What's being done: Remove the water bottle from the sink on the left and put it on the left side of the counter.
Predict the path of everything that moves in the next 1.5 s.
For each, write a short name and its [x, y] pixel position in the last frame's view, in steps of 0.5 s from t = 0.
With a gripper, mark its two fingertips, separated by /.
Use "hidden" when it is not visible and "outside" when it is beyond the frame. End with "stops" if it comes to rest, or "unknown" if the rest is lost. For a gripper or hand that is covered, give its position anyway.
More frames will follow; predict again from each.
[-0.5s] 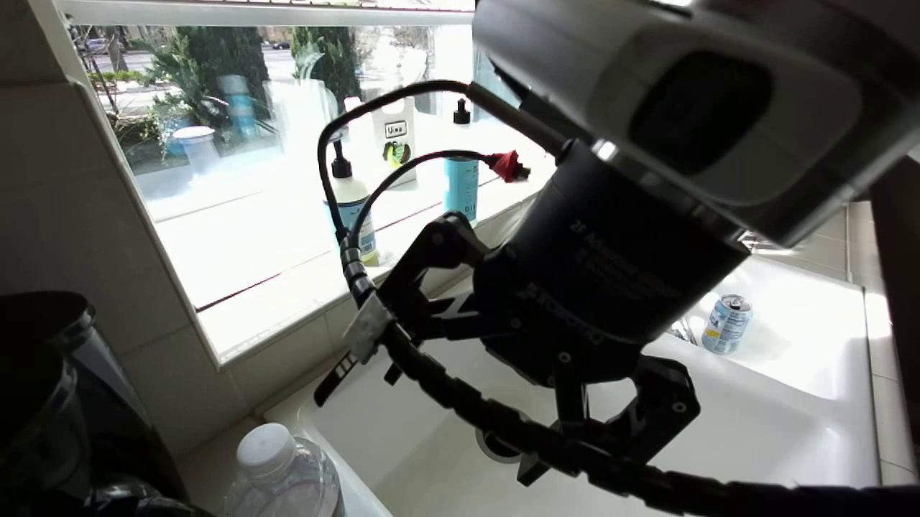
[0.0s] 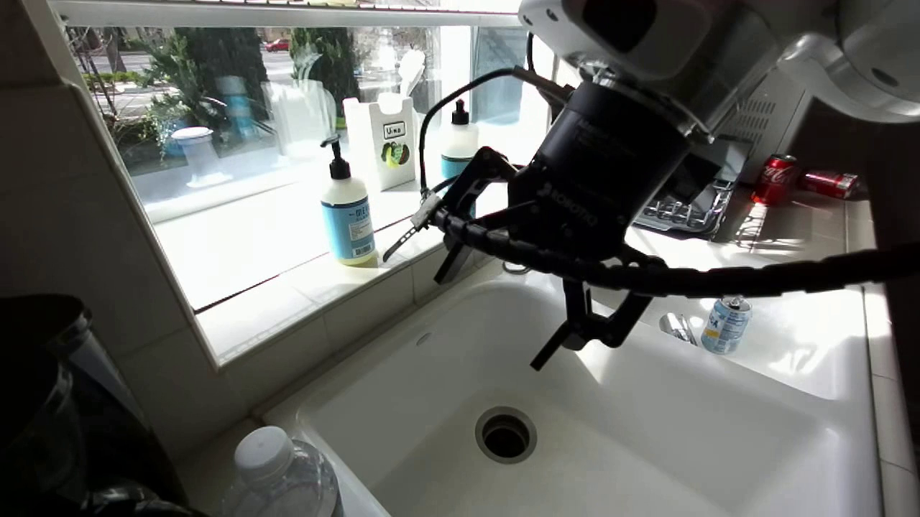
gripper: [444, 285]/[532, 359] [491, 248]/[590, 315] [526, 231]/[632, 294] [534, 211]/[637, 273]

